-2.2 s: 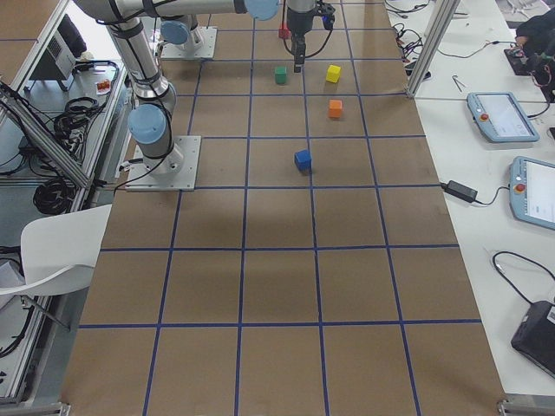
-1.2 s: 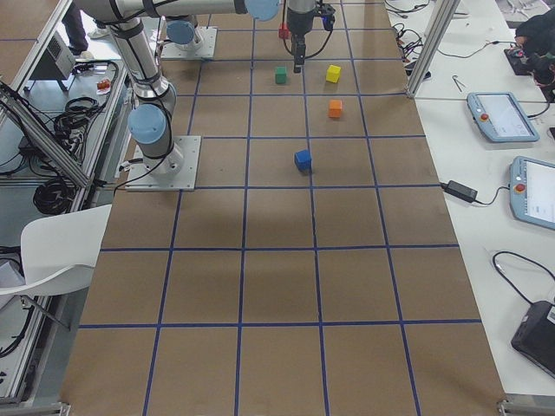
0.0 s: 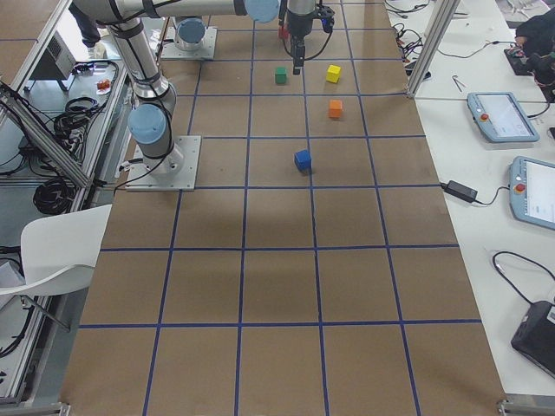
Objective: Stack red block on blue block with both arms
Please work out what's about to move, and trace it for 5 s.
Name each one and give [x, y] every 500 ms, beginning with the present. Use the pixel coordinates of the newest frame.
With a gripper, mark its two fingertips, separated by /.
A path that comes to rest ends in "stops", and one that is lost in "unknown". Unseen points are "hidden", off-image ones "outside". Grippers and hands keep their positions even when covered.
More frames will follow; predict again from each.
red block: [284, 31] [284, 31] [284, 31] hidden [308, 55] [306, 70] [305, 84] [305, 88] stops
left gripper: [284, 34]/[285, 29] [284, 35]/[285, 30] [284, 34]/[286, 29] [290, 35]/[291, 30] [303, 51]/[303, 46] [306, 72]/[306, 67] [305, 75]/[305, 70] [305, 60]/[305, 54] [305, 50]/[305, 44] outside outside
right gripper: [297, 74]/[297, 68] [297, 74]/[297, 68] [297, 74]/[297, 68] [296, 74]/[297, 68] [296, 74]/[297, 68] [297, 78]/[297, 71] [298, 83]/[297, 76] [298, 88]/[297, 81] [299, 90]/[298, 83] [302, 87]/[300, 81] [305, 85]/[302, 78]

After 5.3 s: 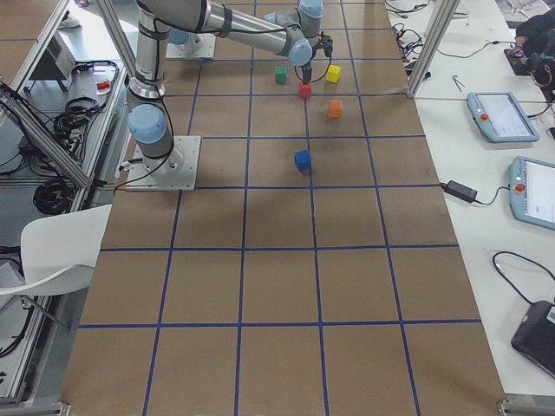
red block: [305, 90] [305, 90] [305, 90] [305, 86] [305, 81] [305, 85] [307, 107] [308, 128] [308, 139] [306, 144] [305, 149]
right gripper: [307, 83]/[304, 76] [308, 87]/[303, 81] [309, 91]/[303, 85] [308, 88]/[303, 82] [308, 83]/[303, 77] [309, 88]/[303, 82] [310, 110]/[304, 104] [312, 132]/[305, 126] [312, 143]/[304, 136] [310, 148]/[303, 141] [309, 153]/[301, 146]

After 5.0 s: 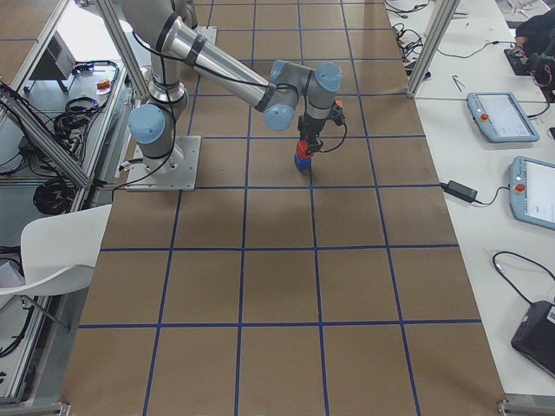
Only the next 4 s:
right gripper: [309, 153]/[301, 146] [308, 154]/[300, 146] [308, 155]/[300, 146] [309, 153]/[300, 144] [313, 147]/[304, 136] [306, 120]/[300, 110] [298, 90]/[295, 81] [297, 87]/[295, 78] [296, 83]/[295, 75]

